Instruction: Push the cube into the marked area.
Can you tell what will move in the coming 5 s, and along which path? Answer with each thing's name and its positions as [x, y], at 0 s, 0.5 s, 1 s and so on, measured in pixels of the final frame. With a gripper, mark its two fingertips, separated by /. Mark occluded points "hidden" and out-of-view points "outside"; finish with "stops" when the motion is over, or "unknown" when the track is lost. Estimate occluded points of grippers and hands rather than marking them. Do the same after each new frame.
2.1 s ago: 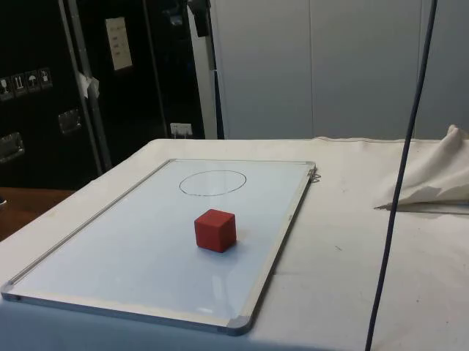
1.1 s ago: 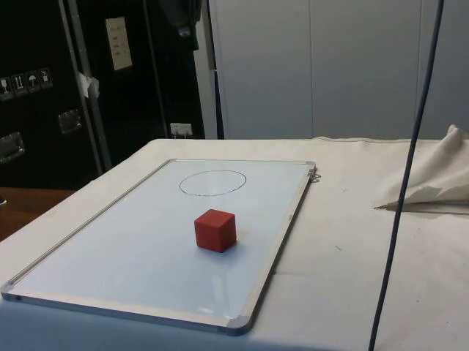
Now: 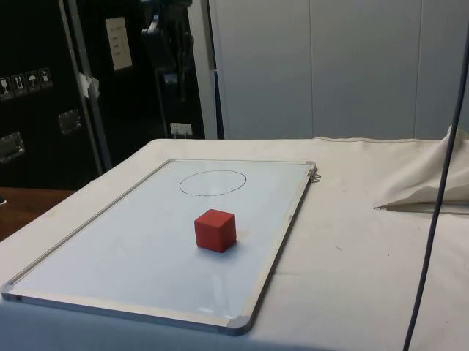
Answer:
red cube: [215, 230] [215, 230] [215, 230] [215, 230] [215, 230] [215, 229] [215, 227] [215, 223] [218, 214] [222, 205] [225, 197]
black robot gripper: [176, 100]/[179, 99] [166, 139]/[168, 137] [166, 184]/[168, 182] [183, 214]/[185, 211] [197, 239]/[199, 236] [210, 253]/[211, 249] [215, 249]/[216, 245] [215, 243]/[217, 240] [218, 233]/[219, 230] [225, 223]/[227, 219] [227, 213]/[228, 209]

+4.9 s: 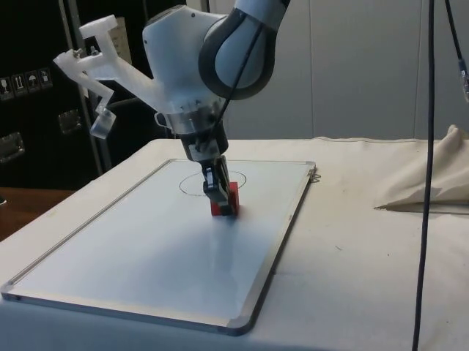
red cube: [224, 199] [226, 190] [230, 184] [232, 179] [232, 175] [228, 172] [224, 171] [220, 170] stops
black robot gripper: [227, 215]/[228, 211] [226, 205]/[227, 202] [233, 195]/[234, 192] [240, 186]/[241, 183] [243, 178]/[243, 176] [241, 173]/[240, 171] [232, 169]/[232, 167] [223, 166]/[225, 164] [216, 170]/[218, 168] [205, 176]/[208, 174] [193, 178]/[195, 176]

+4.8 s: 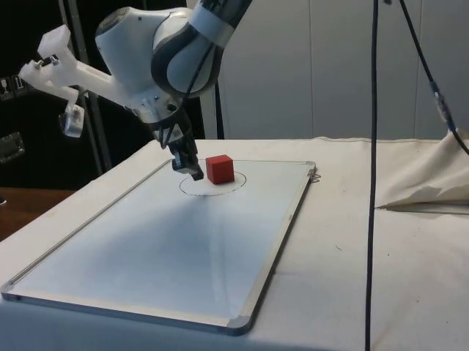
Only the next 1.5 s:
black robot gripper: [197, 179]/[200, 177] [186, 177]/[189, 175] [174, 174]/[177, 173] [165, 173]/[168, 171]

